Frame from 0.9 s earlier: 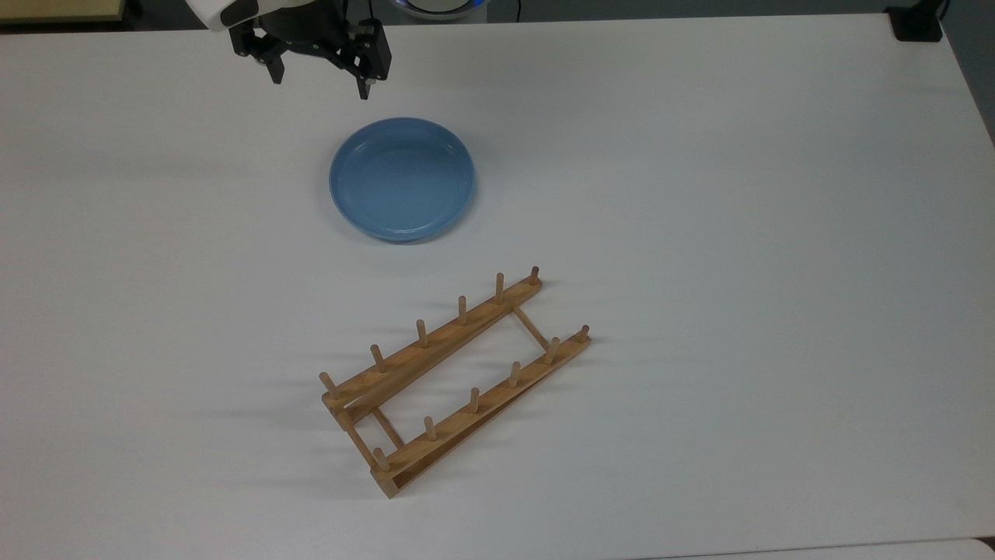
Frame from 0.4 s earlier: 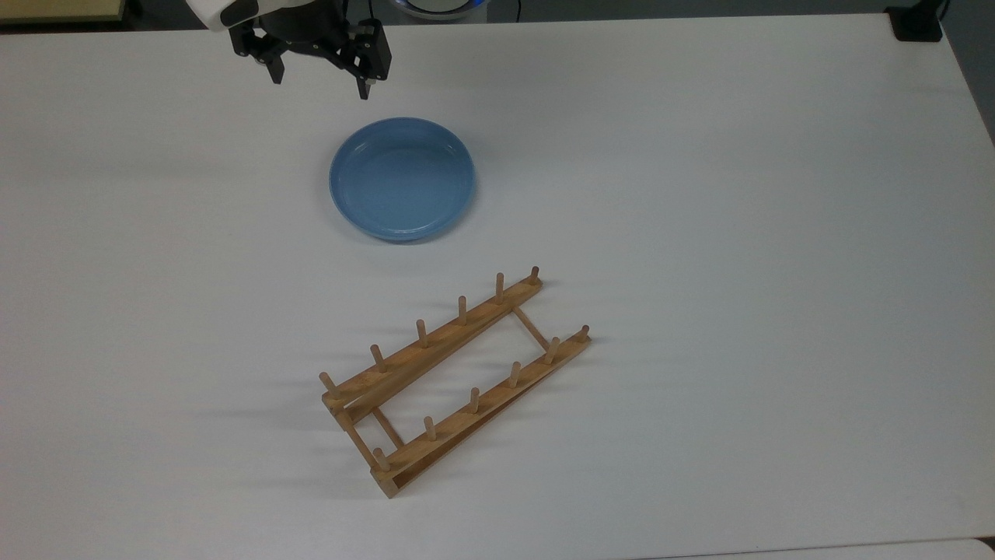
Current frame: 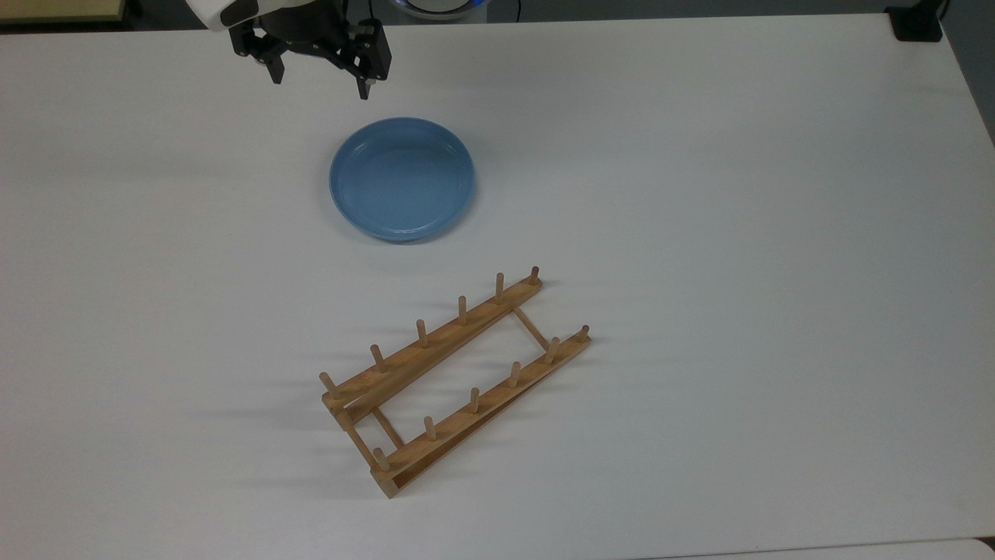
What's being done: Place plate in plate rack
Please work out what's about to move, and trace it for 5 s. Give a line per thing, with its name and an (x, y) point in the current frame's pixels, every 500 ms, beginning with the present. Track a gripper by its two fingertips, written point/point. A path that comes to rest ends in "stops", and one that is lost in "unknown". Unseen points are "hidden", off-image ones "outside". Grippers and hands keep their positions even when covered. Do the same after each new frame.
gripper: (284, 77)/(362, 91) (284, 77)/(362, 91) (285, 79)/(363, 93) (281, 78)/(359, 93) (290, 103)/(367, 117) (303, 144)/(378, 149) (311, 178)/(380, 165) (316, 198)/(369, 181) (326, 218)/(366, 205) (341, 219)/(360, 212) (350, 212)/(354, 210)

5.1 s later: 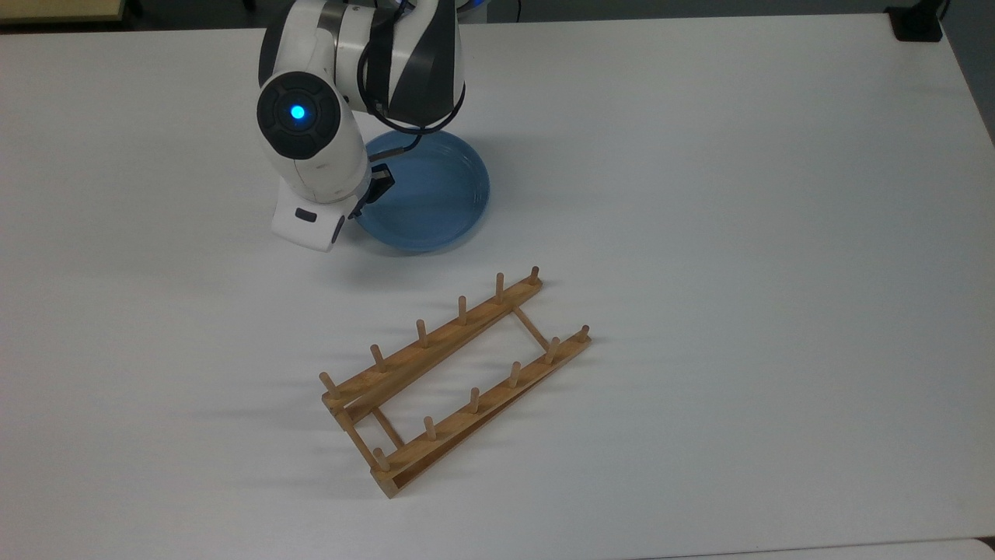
blue plate: (417, 190) (406, 188) (373, 166) (330, 230) (327, 282) (338, 339) (337, 345) (357, 373) (375, 388) stops
gripper: (350, 210)/(354, 208) (335, 203)/(338, 202) (281, 159)/(286, 158) (233, 181)/(238, 182) (238, 210)/(243, 212) (259, 261)/(264, 264) (253, 261)/(258, 264) (283, 296)/(287, 299) (307, 318)/(315, 322) (290, 303)/(350, 337) (365, 260)/(449, 296)

